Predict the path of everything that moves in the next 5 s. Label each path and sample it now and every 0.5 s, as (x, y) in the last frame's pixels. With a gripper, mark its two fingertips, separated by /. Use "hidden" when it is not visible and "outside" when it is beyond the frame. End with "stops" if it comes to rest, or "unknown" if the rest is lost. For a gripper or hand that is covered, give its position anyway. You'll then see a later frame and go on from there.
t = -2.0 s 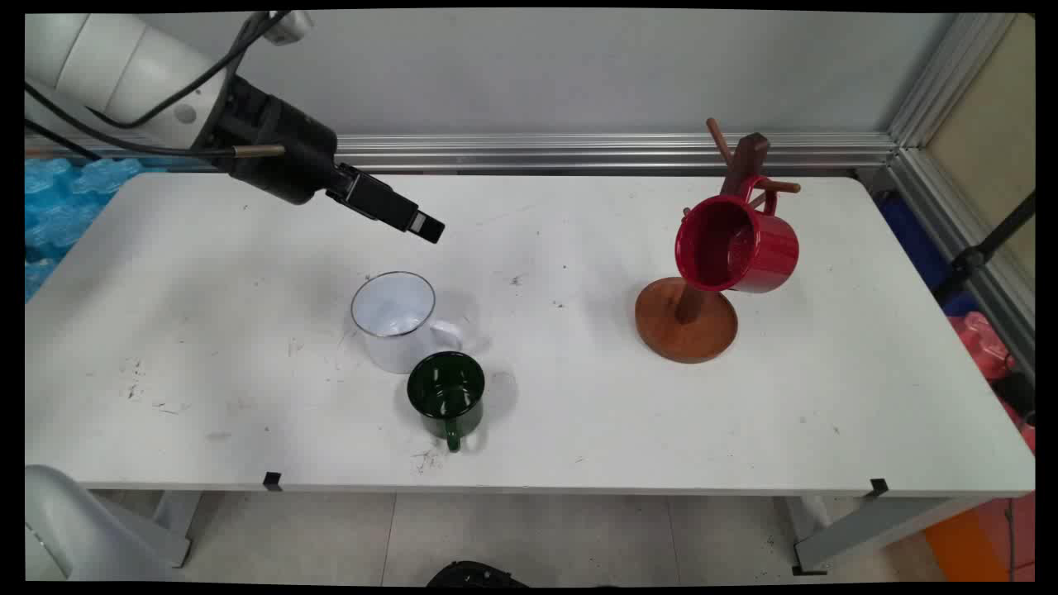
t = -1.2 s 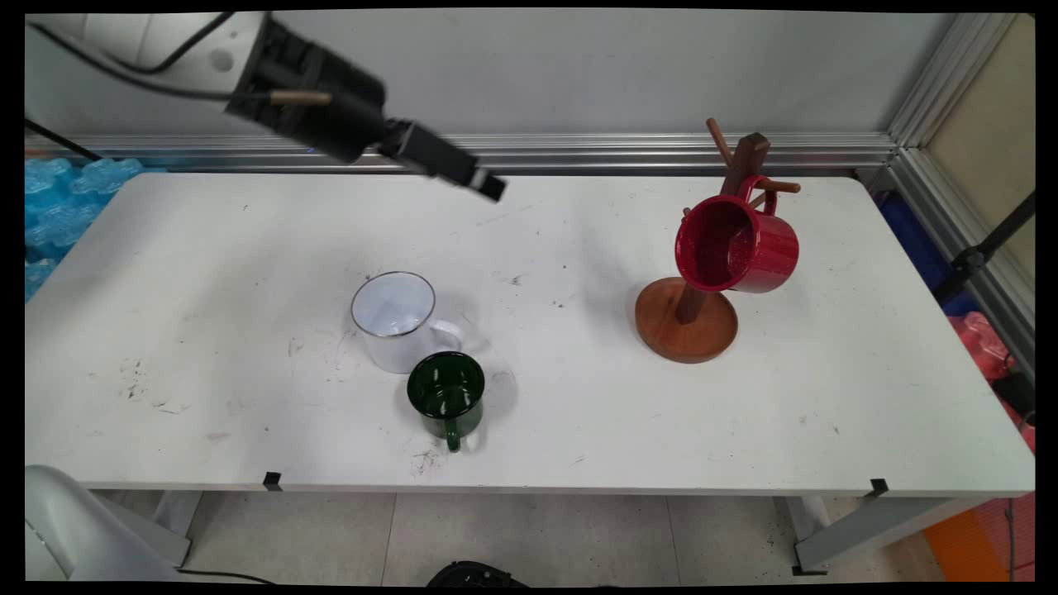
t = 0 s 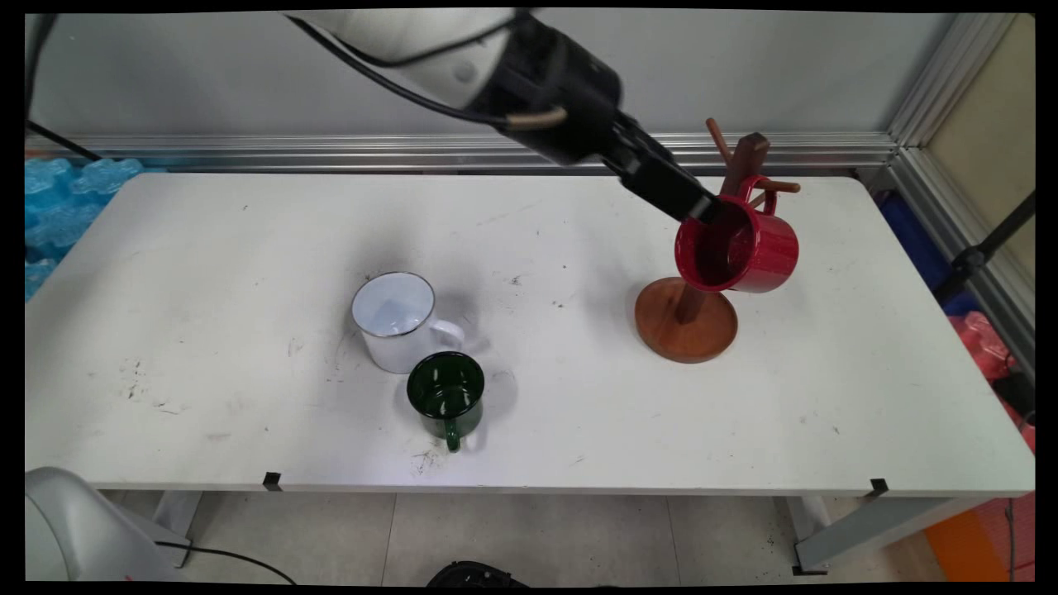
red mug: (737, 240) (737, 240) (737, 240) (737, 240) (737, 240) (736, 240) (732, 238) (735, 232) (754, 220) (775, 215) (797, 213)
black robot gripper: (704, 212)/(714, 212) (766, 264)/(728, 241) (789, 291)/(732, 253) (803, 299)/(734, 255) (800, 297)/(732, 253) (775, 274)/(756, 261) (770, 271)/(754, 259) (777, 264)/(760, 254) (802, 253)/(784, 243) (828, 248)/(807, 238) (852, 246)/(830, 236)

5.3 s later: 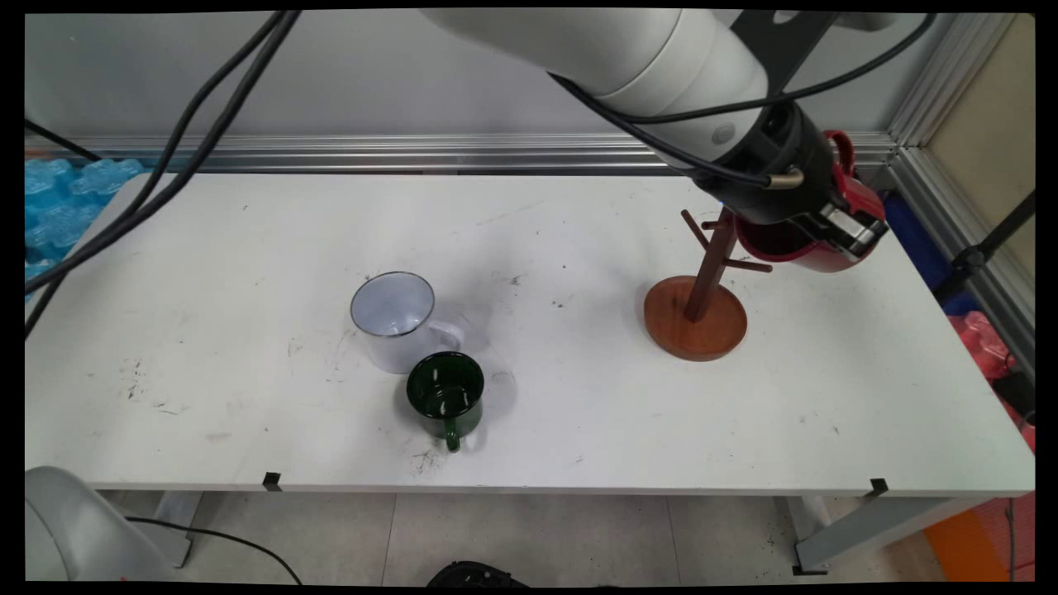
red mug: (812, 212) (795, 220) (726, 224) (646, 217) (573, 204) (505, 193) (498, 217) (491, 241) (483, 274) (473, 287) (474, 286)
black robot gripper: (868, 245)/(845, 235) (852, 252)/(830, 242) (772, 253)/(754, 243) (679, 244)/(666, 234) (597, 233)/(586, 223) (520, 224)/(512, 213) (517, 244)/(508, 233) (513, 263)/(505, 253) (504, 293)/(496, 283) (496, 309)/(488, 297) (504, 327)/(469, 283)

